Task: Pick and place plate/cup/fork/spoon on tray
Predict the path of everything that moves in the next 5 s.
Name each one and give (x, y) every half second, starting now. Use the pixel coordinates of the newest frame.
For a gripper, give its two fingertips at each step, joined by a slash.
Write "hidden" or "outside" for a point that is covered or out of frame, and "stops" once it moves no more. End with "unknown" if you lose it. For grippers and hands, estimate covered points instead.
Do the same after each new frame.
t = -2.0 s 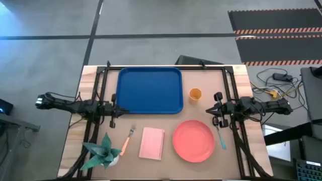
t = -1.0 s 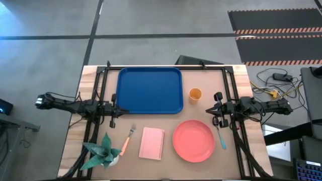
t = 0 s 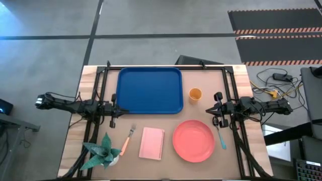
robot's left gripper: (130, 112)/(130, 112) (124, 108)/(124, 108) (133, 105)/(133, 105) (150, 107)/(150, 107) (162, 107)/(162, 107) (170, 113)/(170, 113) (175, 119)/(175, 119) (179, 122)/(179, 122) (187, 123)/(187, 123) (181, 126)/(181, 126) (180, 124)/(181, 127)
robot's right gripper: (206, 112)/(206, 112) (206, 106)/(206, 106) (207, 103)/(207, 103) (217, 102)/(217, 102) stops

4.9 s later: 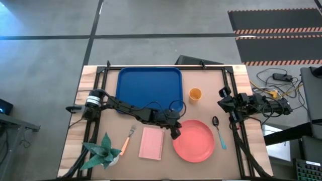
pink plate: (194, 141) (194, 141) (194, 141) (194, 141) (193, 141) (192, 142) (190, 144) (182, 132) (164, 100) (147, 87) (140, 85)
robot's left gripper: (180, 125)/(181, 127) (178, 122)/(181, 127) (176, 121)/(179, 126) (177, 123)/(180, 127) (177, 124)/(180, 127) (178, 126)/(178, 126) (181, 125)/(181, 125) (173, 113)/(173, 113) (146, 86)/(146, 86) (129, 77)/(129, 77) (122, 79)/(122, 79)

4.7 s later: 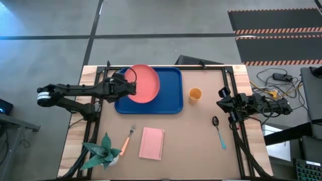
pink plate: (141, 83) (139, 86) (137, 88) (136, 90) stops
robot's left gripper: (124, 77)/(124, 77) (122, 81)/(122, 81) (119, 84)/(119, 84) (118, 85)/(119, 85) (120, 87)/(122, 87) (135, 87)/(137, 88) (152, 99)/(153, 101) (156, 106)/(156, 109) (147, 92)/(148, 94) stops
robot's right gripper: (217, 103)/(217, 103) (217, 103)/(217, 103) (217, 103)/(217, 103) (217, 103)/(217, 103) (217, 103)/(217, 103) (218, 103)/(218, 103) (213, 102)/(213, 102) (206, 99)/(206, 99) (199, 103)/(199, 103) (199, 102)/(199, 102) (194, 97)/(194, 97)

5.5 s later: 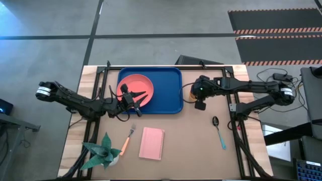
spoon with teal handle: (219, 133) (219, 133) (219, 133) (219, 133) (215, 134) (208, 135) (201, 136) (192, 127) (182, 111) (173, 94) (171, 90)
robot's right gripper: (193, 94)/(193, 93) (208, 111)/(213, 106) (212, 127)/(217, 124) (215, 133)/(220, 130) (214, 134)/(217, 132) (215, 134)/(215, 134) (204, 138)/(204, 138) (182, 123)/(182, 123) (169, 100)/(170, 100) (166, 89)/(167, 89) (169, 86)/(169, 86)

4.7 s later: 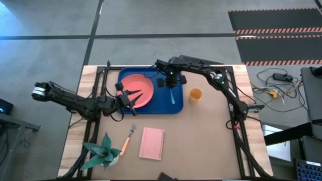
robot's right gripper: (168, 87)/(168, 87) (170, 87)/(170, 87) (170, 86)/(170, 86) (169, 88)/(170, 88) (169, 84)/(170, 83) (165, 75)/(165, 75) (163, 77)/(163, 77) (163, 78)/(163, 78) (165, 79)/(165, 79) (162, 75)/(162, 75) (172, 94)/(172, 94)

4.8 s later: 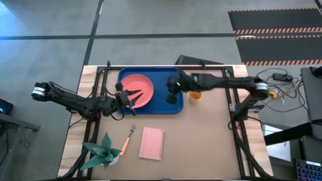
fork with orange handle: (128, 140) (128, 140) (128, 140) (128, 140) (128, 140) (128, 140) (128, 140) (128, 140) (129, 139) (135, 135) (147, 124)
robot's left gripper: (141, 91)/(142, 93) (147, 97)/(148, 99) (147, 110)/(148, 112) (143, 131)/(144, 132) (129, 134)/(129, 134) (129, 139)/(130, 140) (124, 137)/(128, 139) (126, 138)/(129, 140) (129, 138)/(130, 138) (134, 134)/(135, 134) (148, 123)/(149, 123)
robot's right gripper: (167, 85)/(167, 85) (181, 104)/(181, 104) (191, 110)/(191, 110) (204, 106)/(204, 106) (209, 104)/(209, 104) (209, 104)/(209, 104) (209, 104)/(209, 104) (209, 104)/(209, 104) (209, 104)/(209, 104) (209, 104)/(209, 104) (212, 108)/(212, 108)

